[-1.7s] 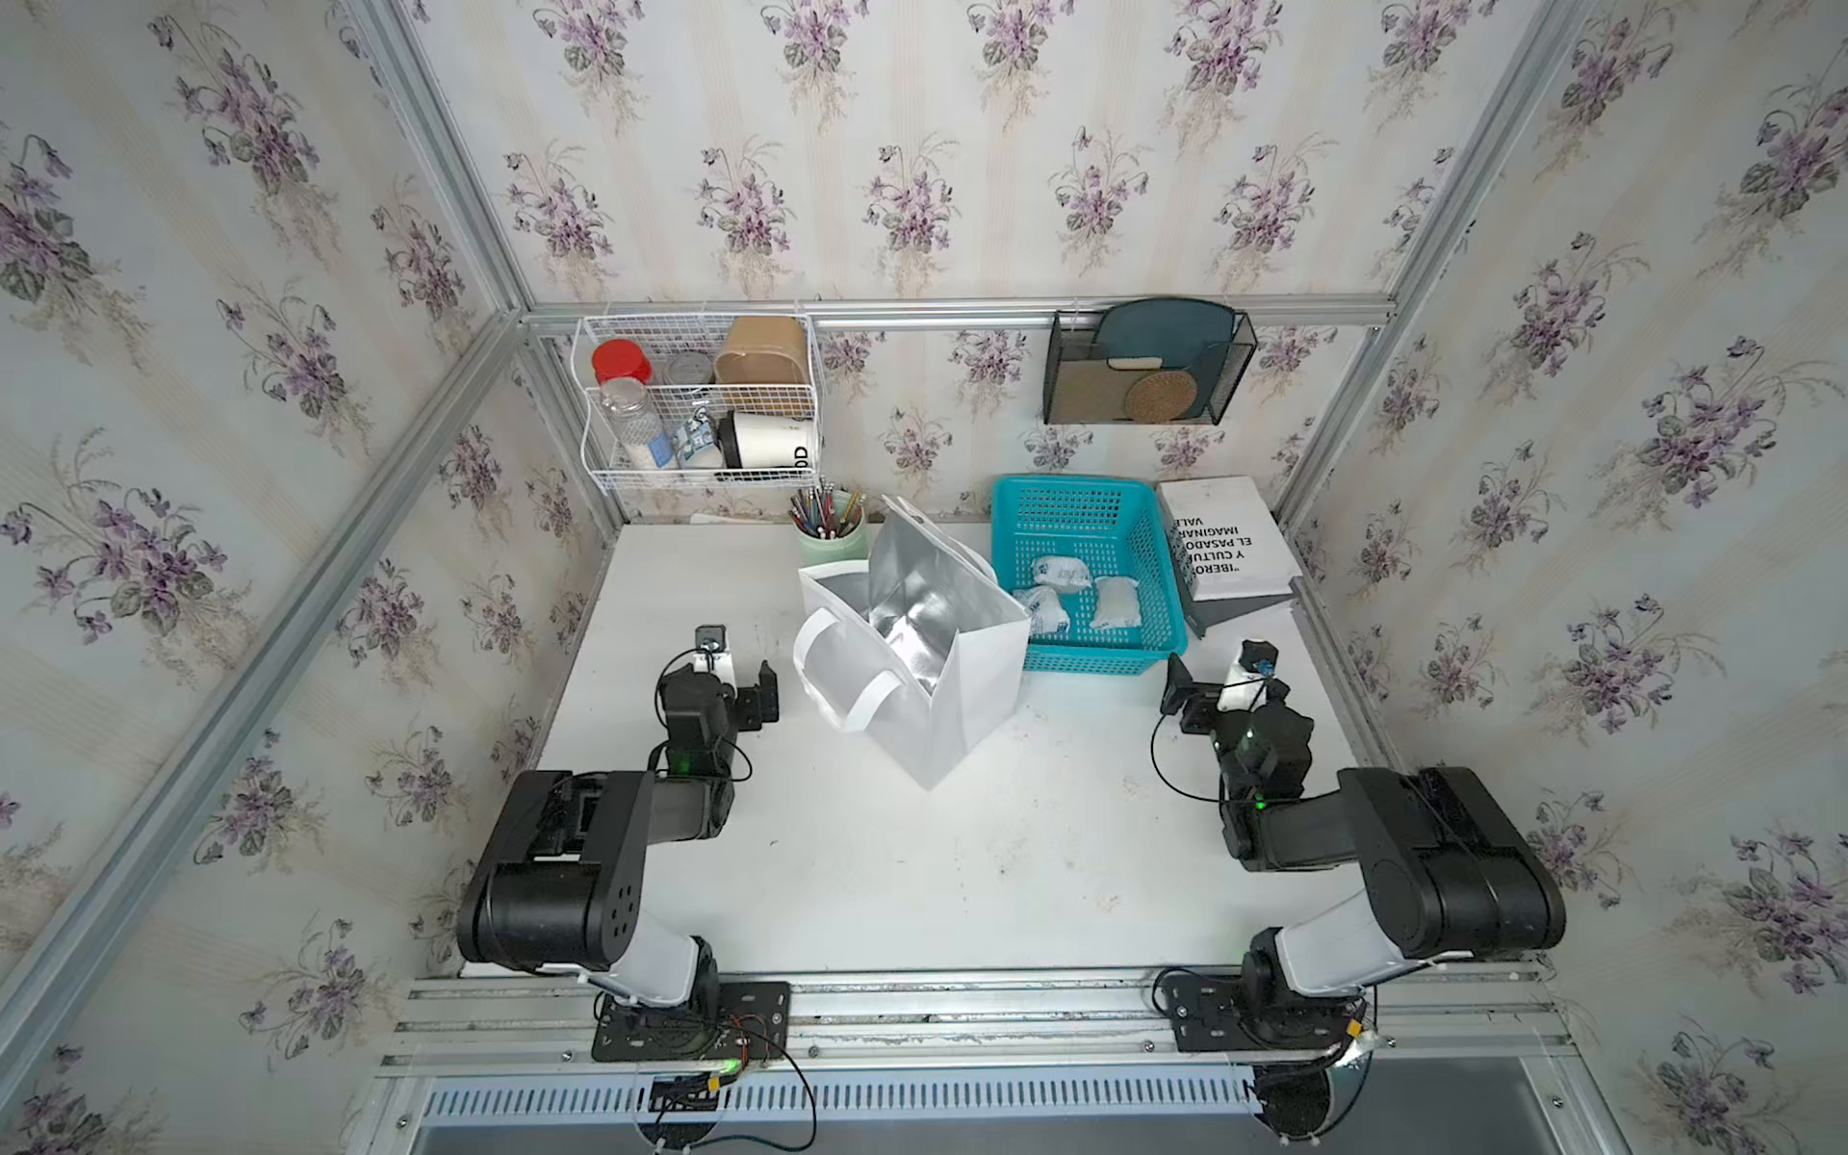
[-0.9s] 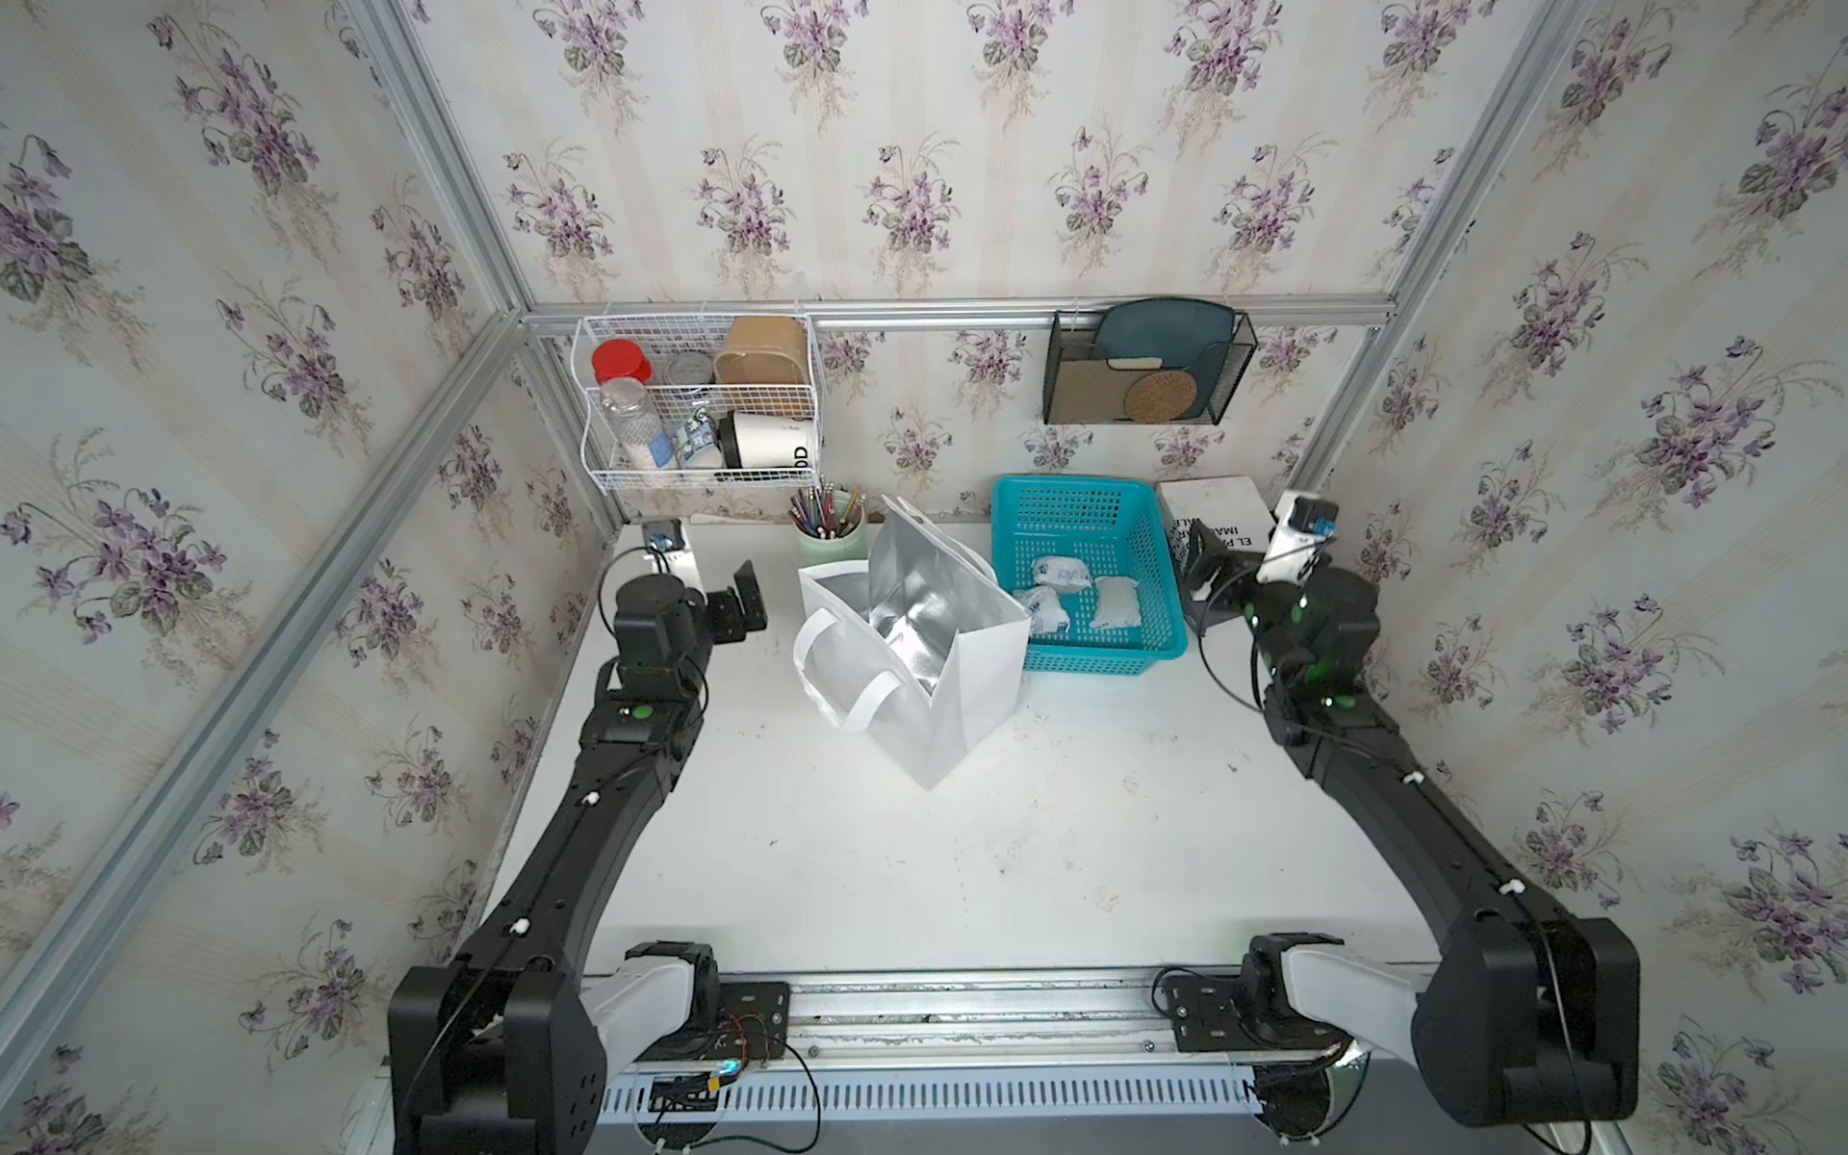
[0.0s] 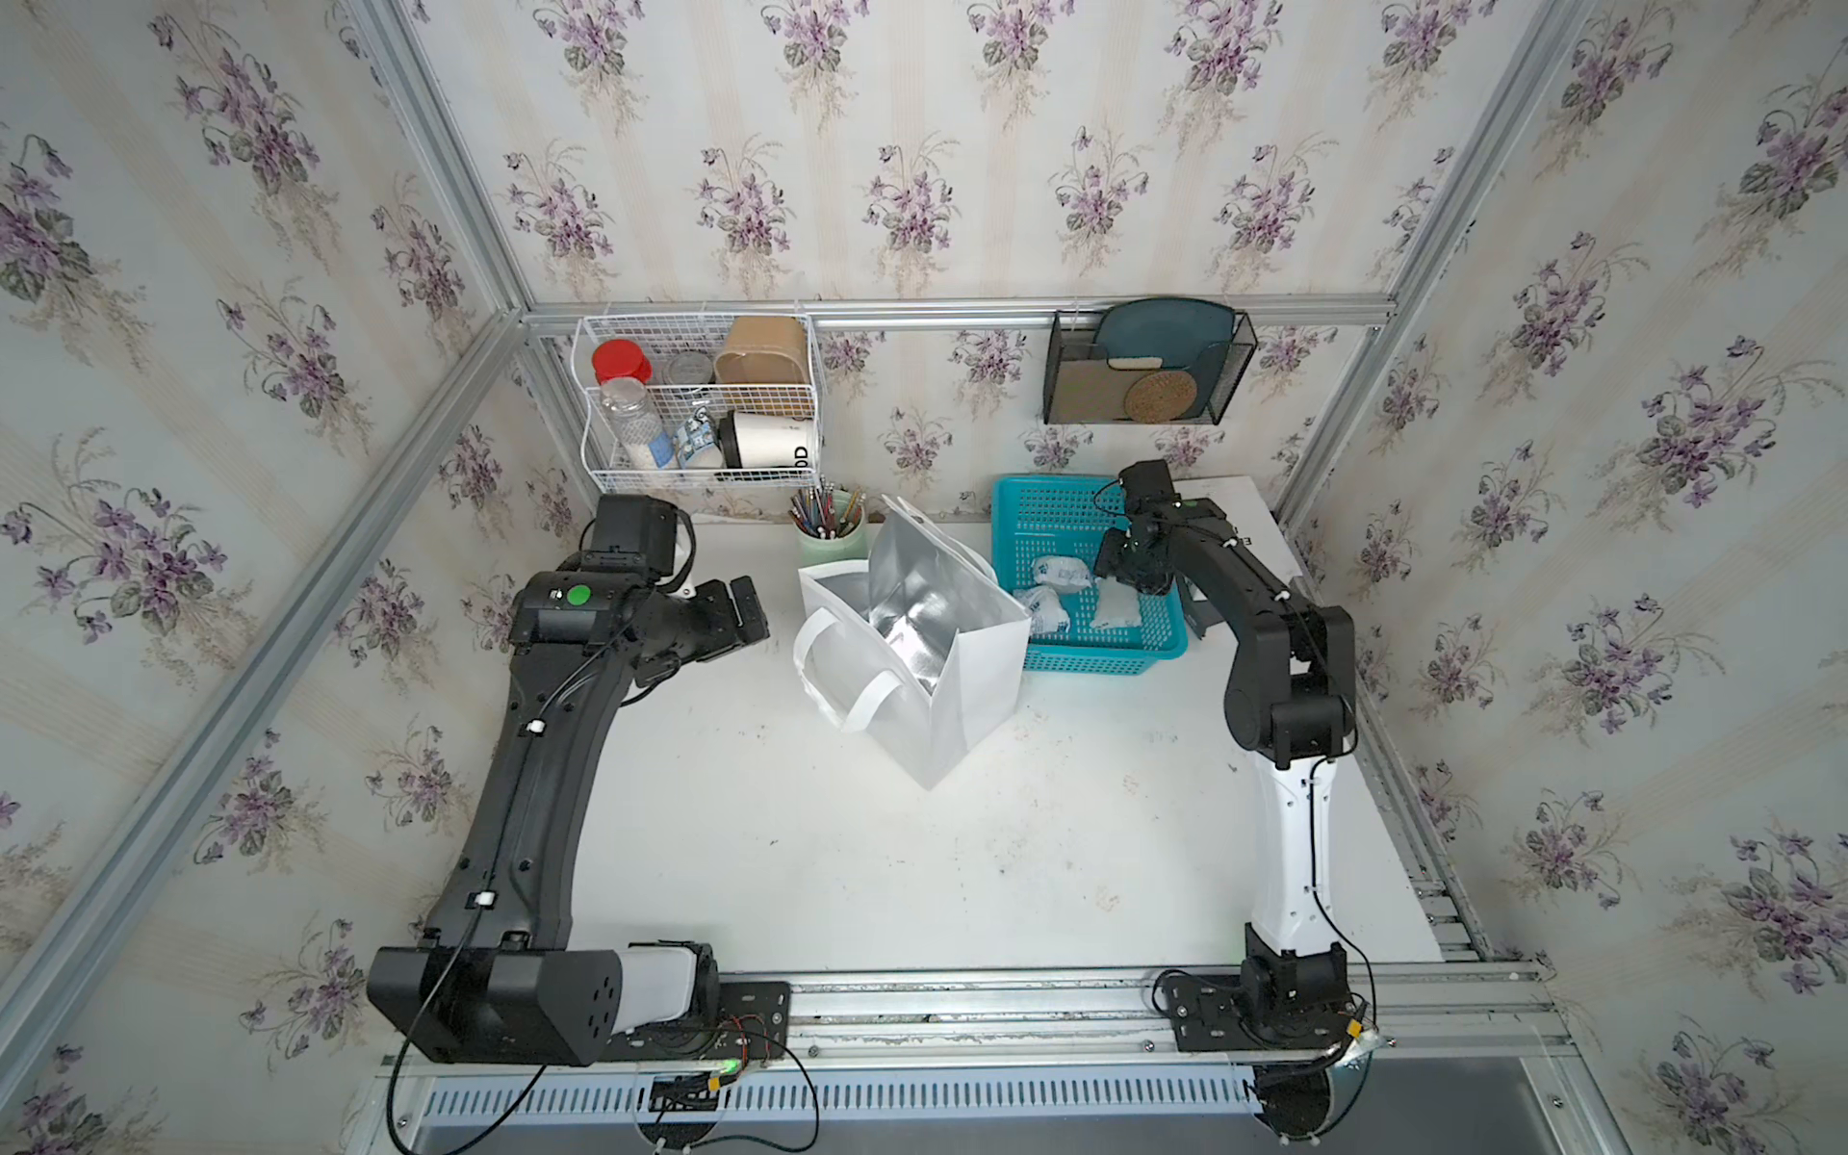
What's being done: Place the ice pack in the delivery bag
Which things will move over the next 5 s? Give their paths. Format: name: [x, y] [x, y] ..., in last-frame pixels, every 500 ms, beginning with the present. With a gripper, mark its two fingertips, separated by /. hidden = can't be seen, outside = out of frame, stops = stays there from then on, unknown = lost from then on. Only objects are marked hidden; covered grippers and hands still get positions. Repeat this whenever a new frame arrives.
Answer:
white ice pack: [1115, 603] [1087, 526] [1059, 449] [946, 494] [892, 546] hidden hidden hidden hidden hidden hidden
white ice pack: [1039, 609] [1043, 612] [1047, 615] hidden hidden [1048, 615] [1048, 614] [1048, 612] [1034, 528] hidden hidden
robot's left gripper: [685, 652]/[762, 621] [696, 657]/[771, 625] [724, 661]/[788, 633] [791, 635]/[826, 613] [809, 664]/[822, 657] [816, 666]/[816, 665] [813, 672]/[814, 672] [824, 670]/[825, 670] [826, 662]/[827, 661] stops
robot's right gripper: [1105, 568]/[1141, 579] [1095, 612]/[1137, 622] [1071, 495]/[1110, 502] [873, 555]/[912, 543] [880, 530]/[938, 515] [1049, 512]/[1103, 521] [1038, 609]/[1090, 616] [1037, 617]/[1062, 619] [1029, 550]/[1062, 548] [870, 567]/[904, 554] [878, 536]/[935, 518]

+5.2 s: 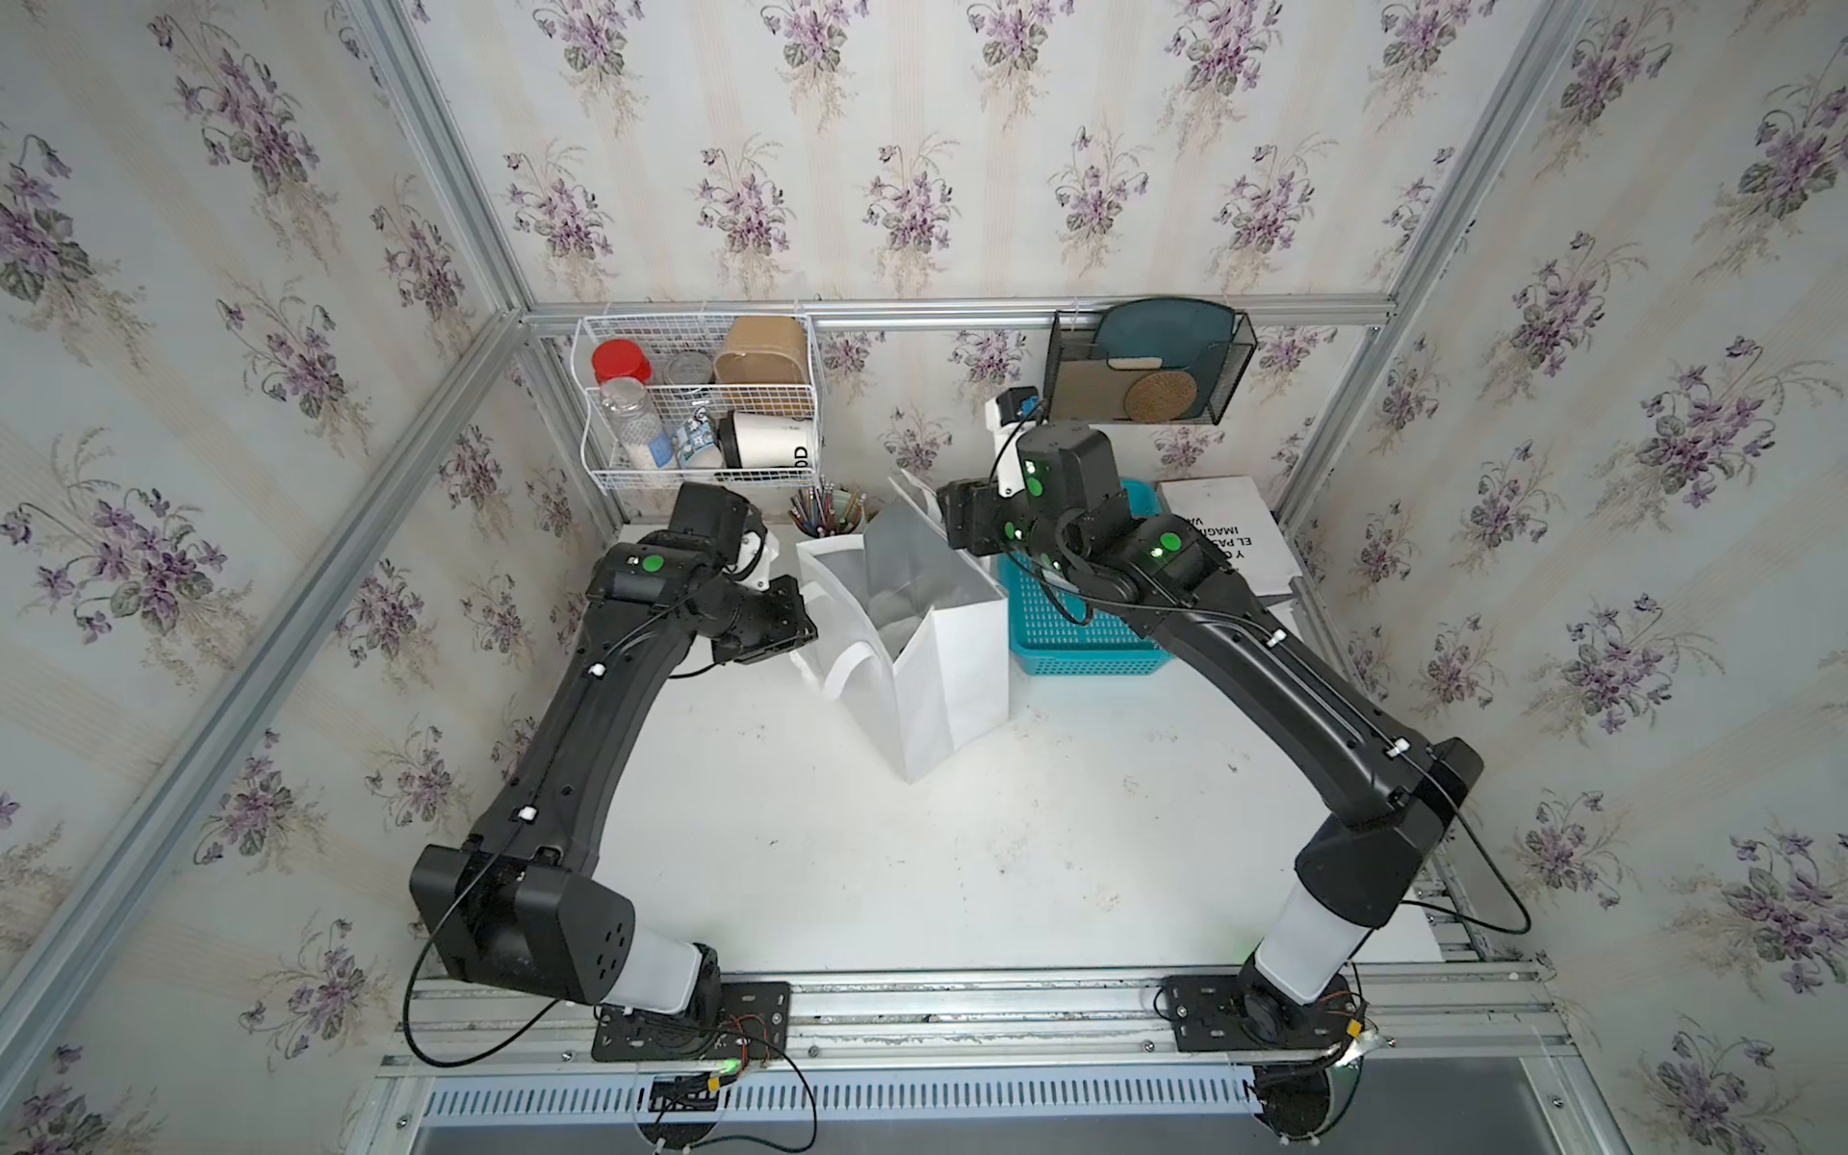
white ice pack: hidden [1066, 575] [1060, 572] [1054, 547] [1042, 462] hidden hidden hidden hidden hidden hidden
robot's left gripper: [796, 640]/[815, 633] [764, 681]/[810, 666] [781, 676]/[826, 659] [815, 669]/[823, 665] [840, 670]/[842, 669] [850, 680]/[852, 679] [871, 696]/[872, 695] [838, 640]/[867, 629] [895, 573]/[937, 568] [825, 558]/[862, 553] [932, 588]/[947, 590]
robot's right gripper: [941, 495]/[1001, 486] [1043, 544]/[1100, 544] [1036, 559]/[1092, 558] [1055, 564]/[1073, 563] [992, 471]/[1012, 469] [859, 584]/[882, 576] [882, 519]/[946, 516] [1037, 593]/[1070, 593] [1041, 580]/[1060, 570] [1015, 585]/[1036, 567] [1002, 600]/[1016, 583]

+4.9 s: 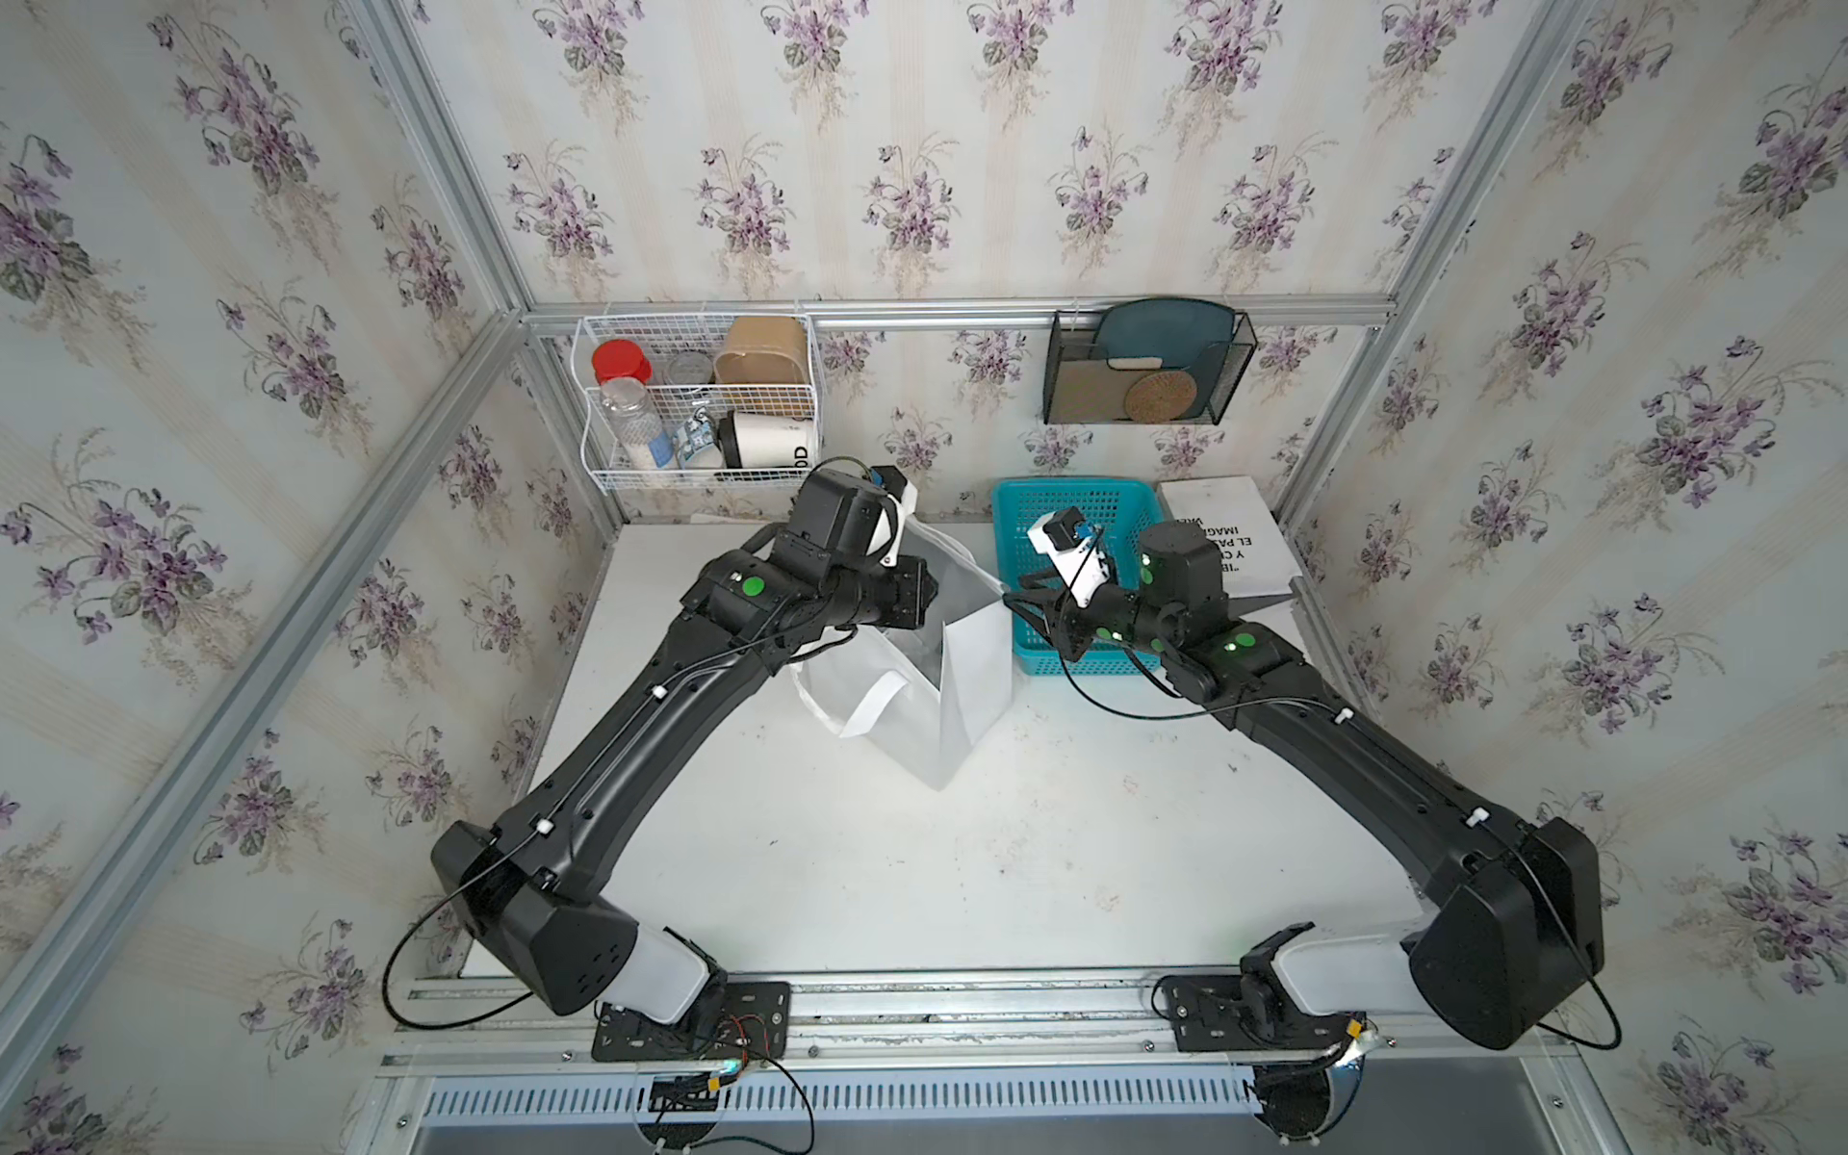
robot's left gripper: [919, 587]/[936, 588] [965, 579]/[977, 583] [983, 568]/[992, 572] [965, 577]/[986, 585] [977, 573]/[1002, 580] [989, 580]/[990, 580] [970, 575]/[971, 576] [985, 575]/[1005, 585] [999, 573]/[1004, 575] [971, 572]/[973, 573] [971, 569]/[980, 575]

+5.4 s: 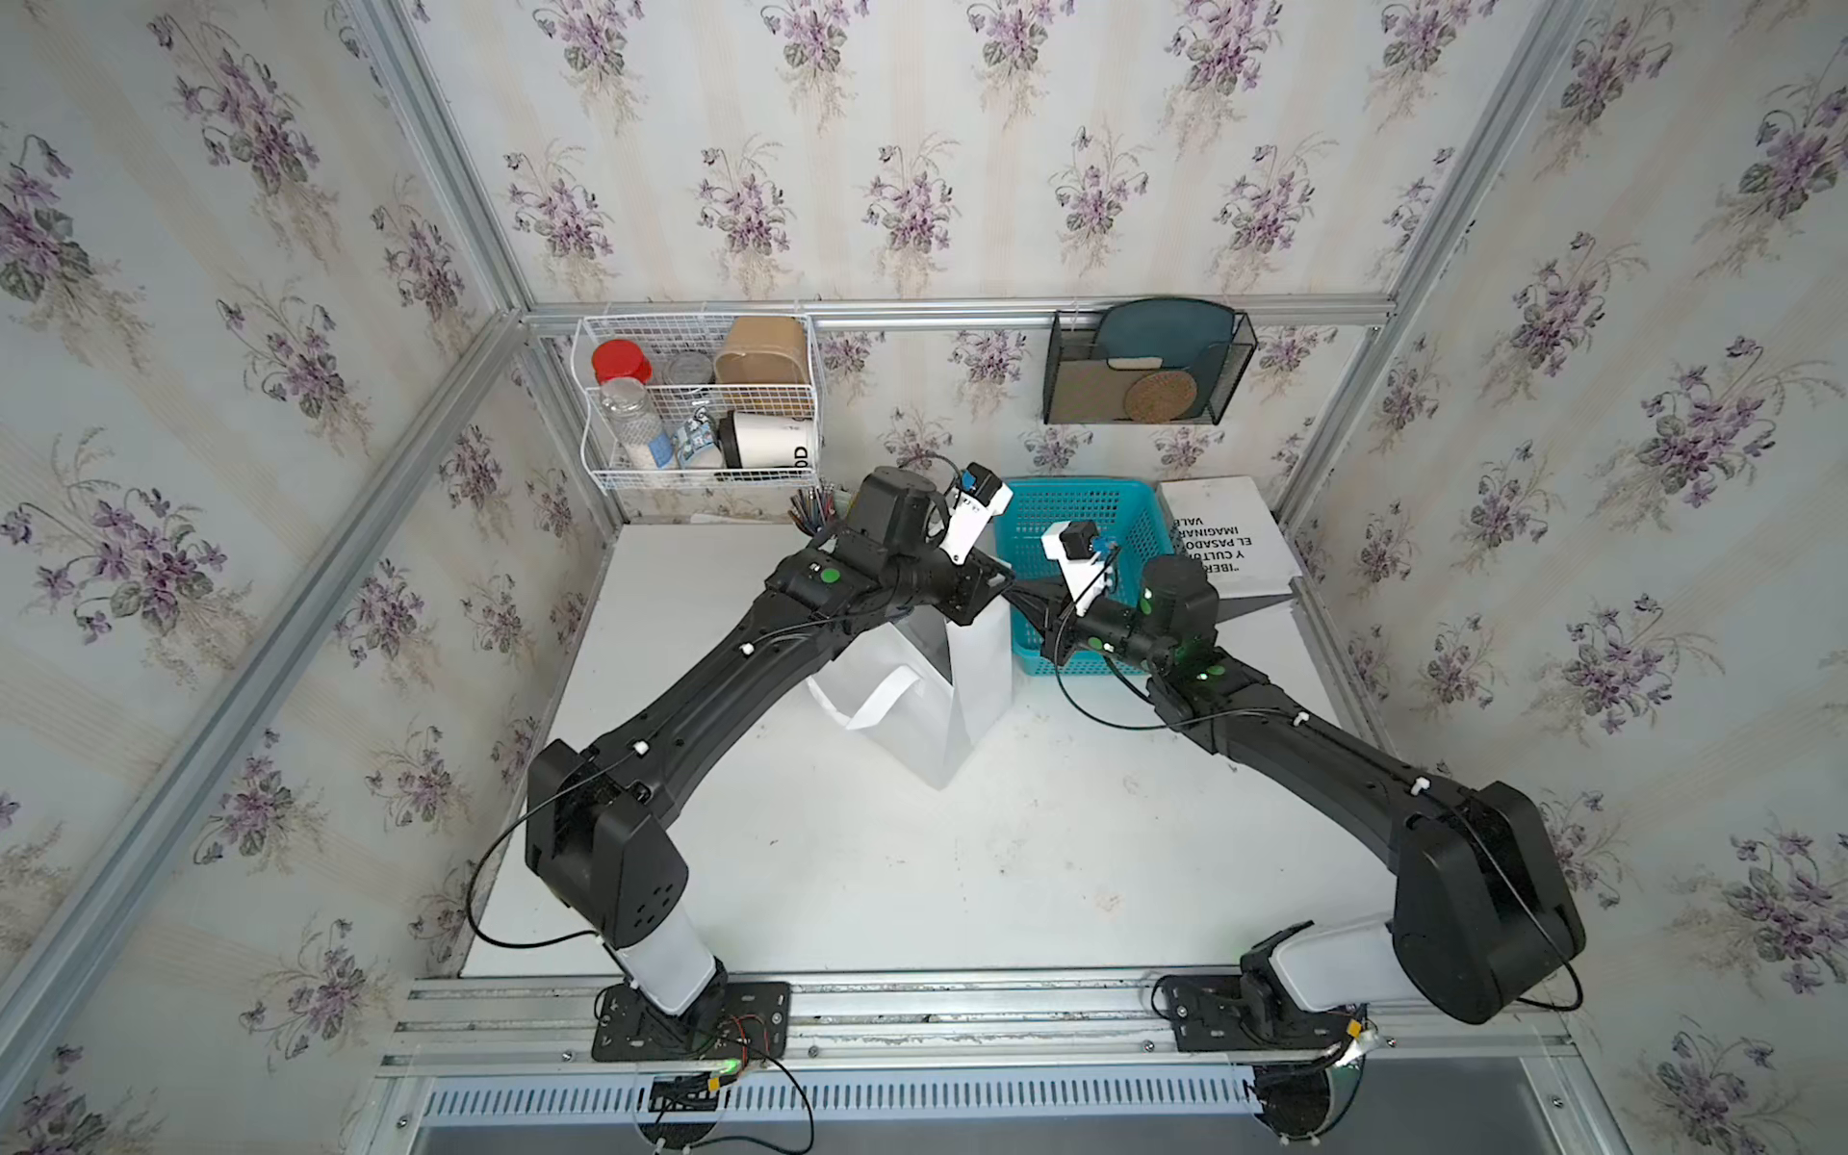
robot's left gripper: [998, 567]/[1013, 577] [993, 564]/[1008, 573] [996, 566]/[998, 566] [868, 525]/[904, 534] [853, 514]/[888, 531] [888, 500]/[910, 513] [981, 581]/[991, 587] [985, 601]/[1010, 612] [974, 614]/[997, 619] stops
robot's right gripper: [1001, 588]/[1002, 587] [1001, 589]/[1002, 588] [1005, 595]/[1006, 594] [1029, 610]/[1030, 609] [1036, 620]/[1037, 619] [1033, 622]/[1034, 621] [1005, 629]/[1006, 628] [994, 635]/[995, 633] stops

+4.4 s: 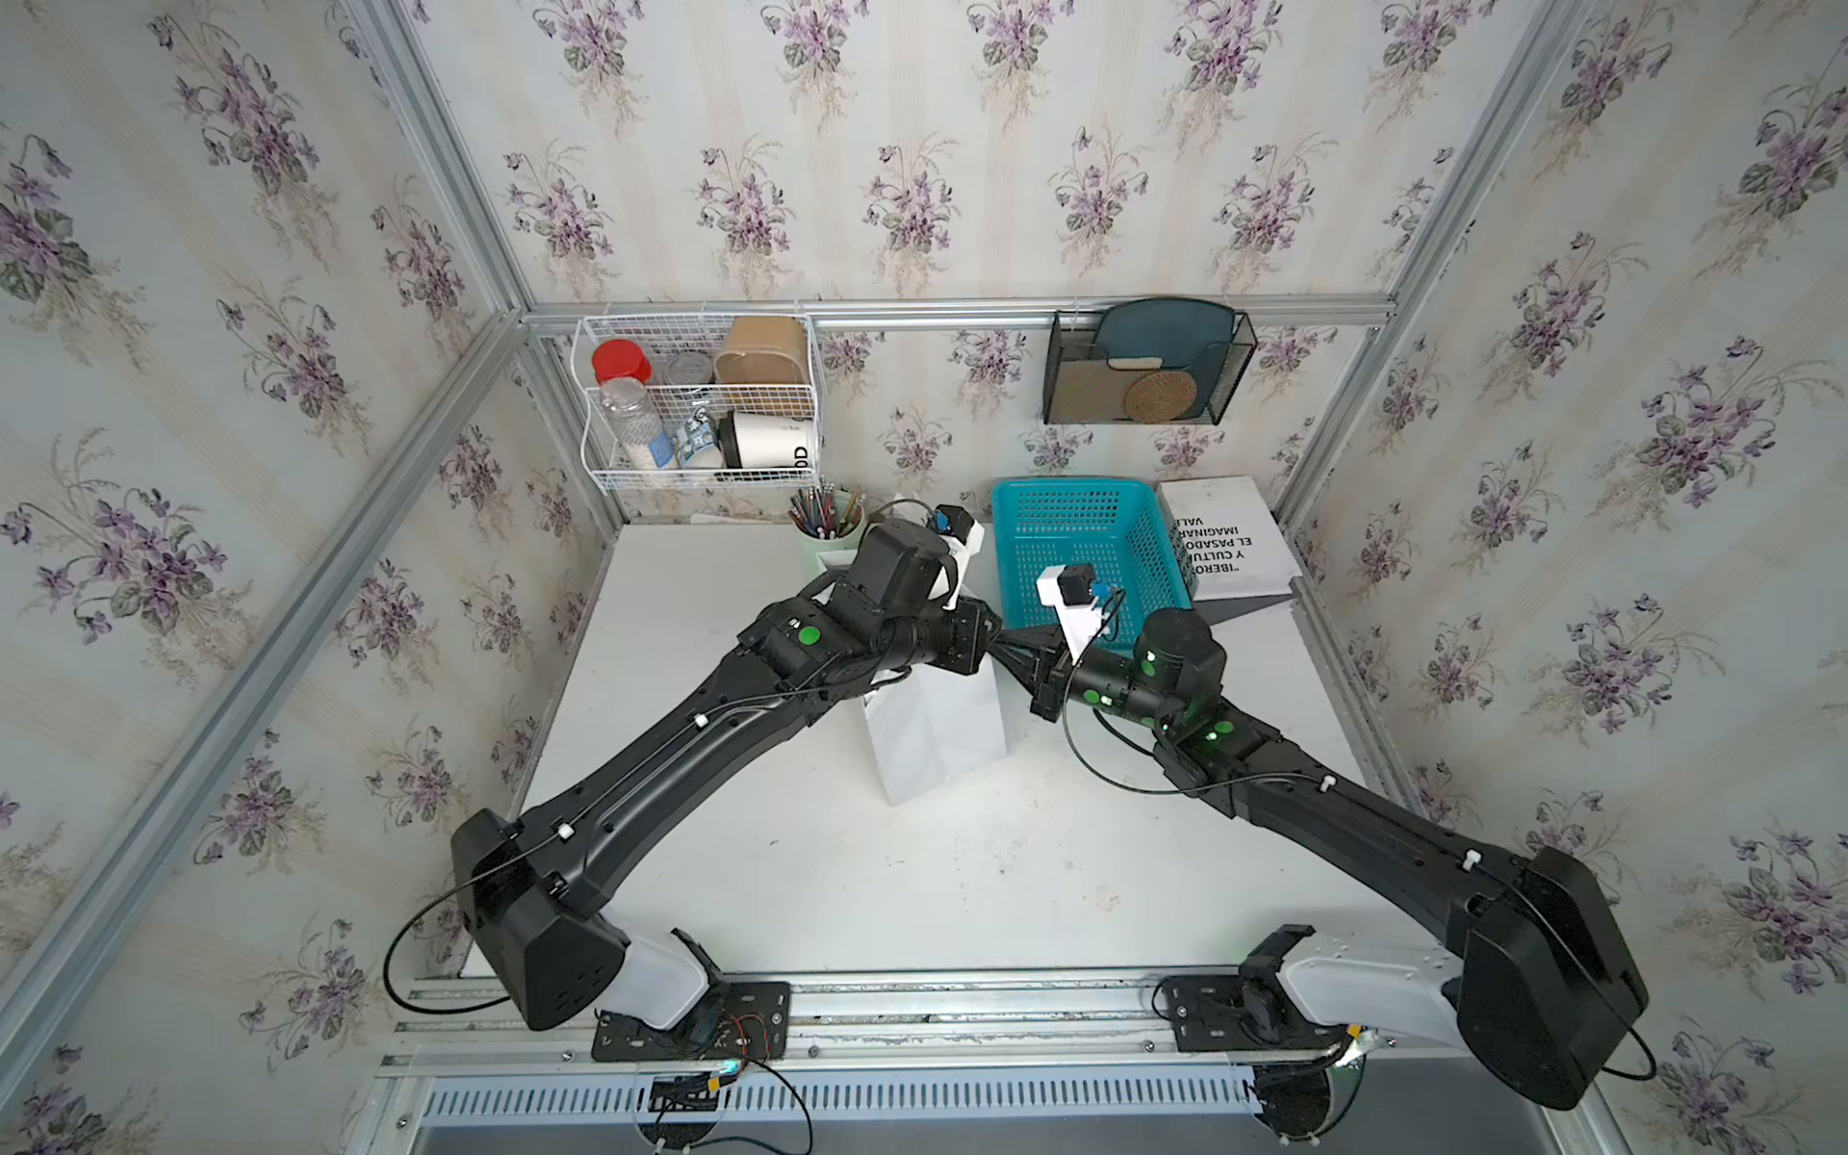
robot's left gripper: [977, 619]/[999, 624] [986, 623]/[988, 623] [983, 622]/[993, 627] [980, 626]/[987, 630] [968, 622]/[975, 627] [974, 624]/[974, 624] [949, 616]/[950, 616] [954, 617]/[963, 627] [965, 616]/[981, 636] [974, 622]/[974, 623] [960, 616]/[961, 618]

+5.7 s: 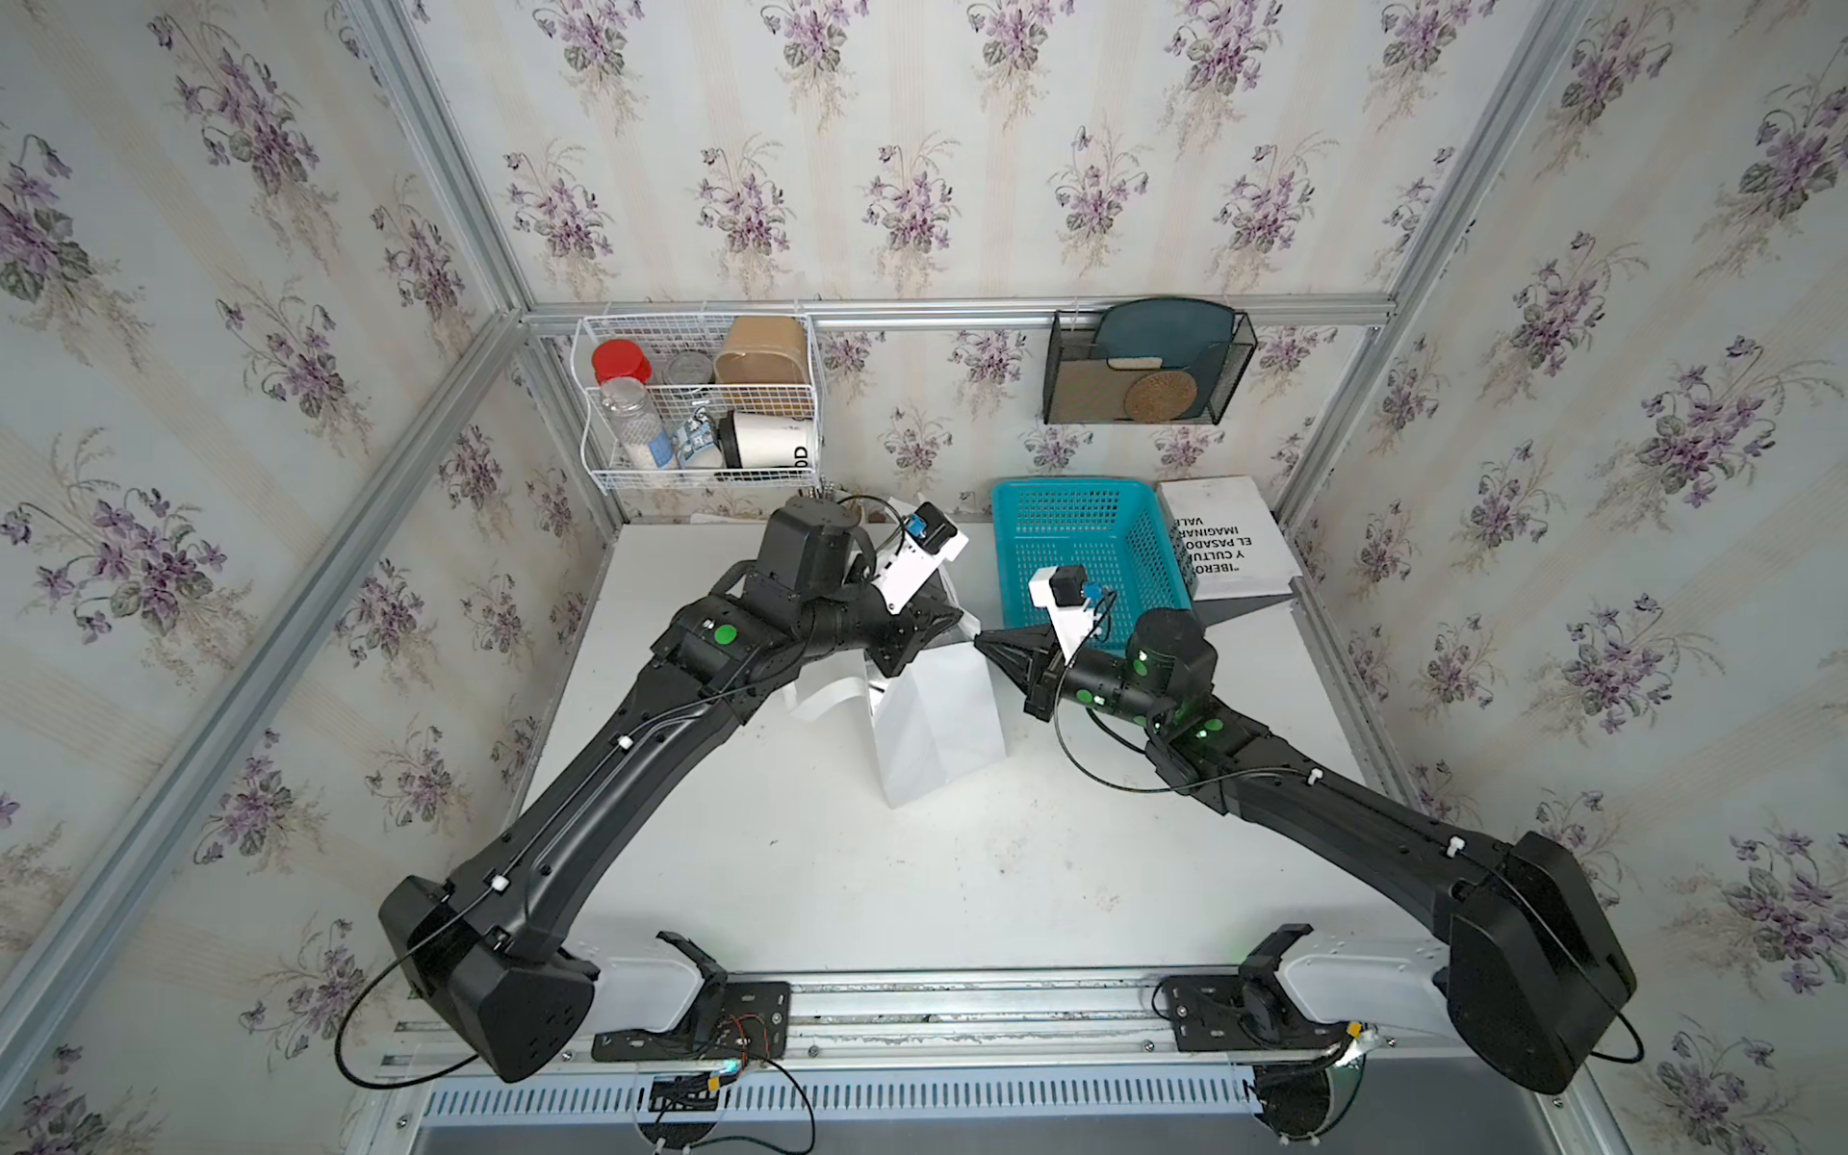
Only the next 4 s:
robot's left gripper: [945, 598]/[960, 615] [966, 617]/[982, 638] [971, 619]/[984, 636] [980, 621]/[981, 622] [973, 617]/[974, 618] [948, 596]/[949, 597] [945, 610]/[972, 640] [960, 612]/[983, 637] [972, 625]/[974, 627]

